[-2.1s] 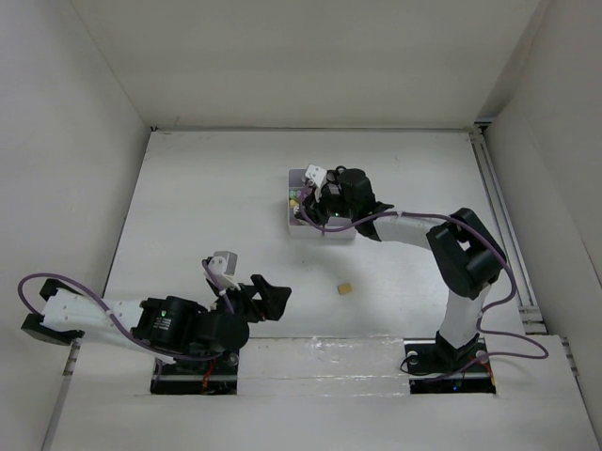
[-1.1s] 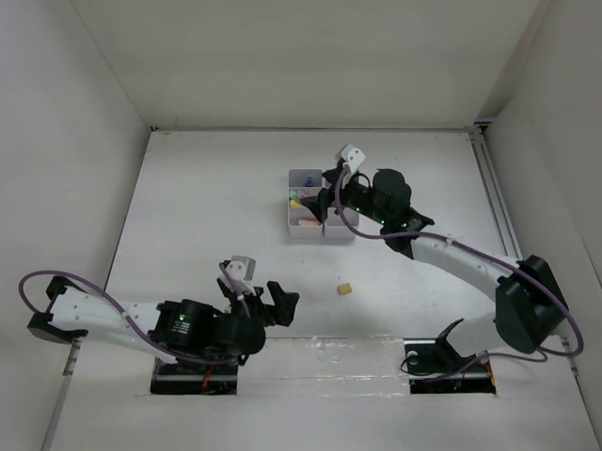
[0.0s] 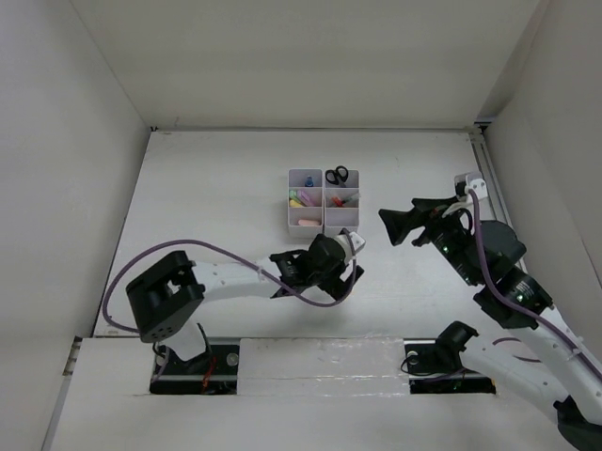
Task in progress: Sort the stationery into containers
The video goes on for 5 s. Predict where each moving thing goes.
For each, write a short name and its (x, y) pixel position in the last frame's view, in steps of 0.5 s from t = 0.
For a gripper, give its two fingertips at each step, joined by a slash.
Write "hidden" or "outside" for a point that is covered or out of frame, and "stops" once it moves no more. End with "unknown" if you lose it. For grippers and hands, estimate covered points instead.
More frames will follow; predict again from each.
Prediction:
robot's left gripper: (324, 264)/(348, 286) (341, 279)/(360, 302) (341, 283)/(355, 300) (344, 291)/(348, 295) (331, 279)/(334, 281) (308, 251)/(312, 254) (303, 251)/(307, 253) (304, 250)/(307, 252) (288, 244)/(320, 261) (257, 246)/(294, 246) (235, 255)/(273, 249)
robot's right gripper: (381, 208)/(413, 199) (379, 213)/(410, 201) (378, 213)/(409, 201) (377, 213)/(408, 201) (371, 208)/(401, 201) (331, 230)/(345, 224) (307, 245)/(317, 240) (302, 245)/(308, 242) (302, 242)/(304, 241) (326, 207)/(329, 207) (339, 204)/(342, 204)

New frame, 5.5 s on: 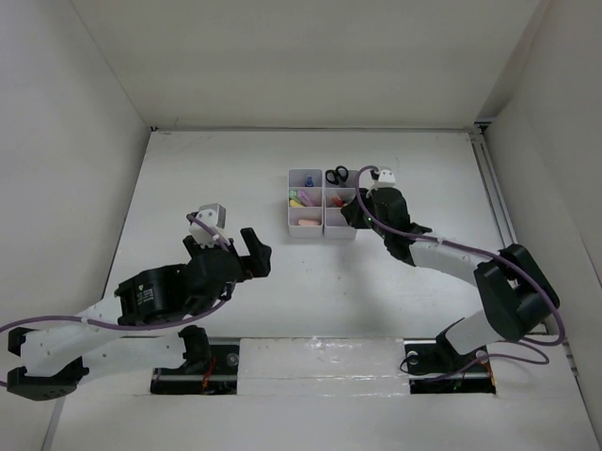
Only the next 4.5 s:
robot's left gripper: (232, 251)/(270, 248) (232, 251)/(271, 249) (231, 251)/(269, 249) (227, 251)/(265, 247) (203, 249)/(241, 238) (211, 246)/(249, 235) (189, 250)/(224, 237) (178, 254)/(210, 239) stops
robot's right gripper: (343, 208)/(347, 208) (344, 210)/(348, 210) (339, 210)/(352, 211) (330, 205)/(357, 204) (377, 214)/(412, 214) (435, 225)/(471, 228) (445, 232)/(482, 233) (456, 235)/(493, 236) stops

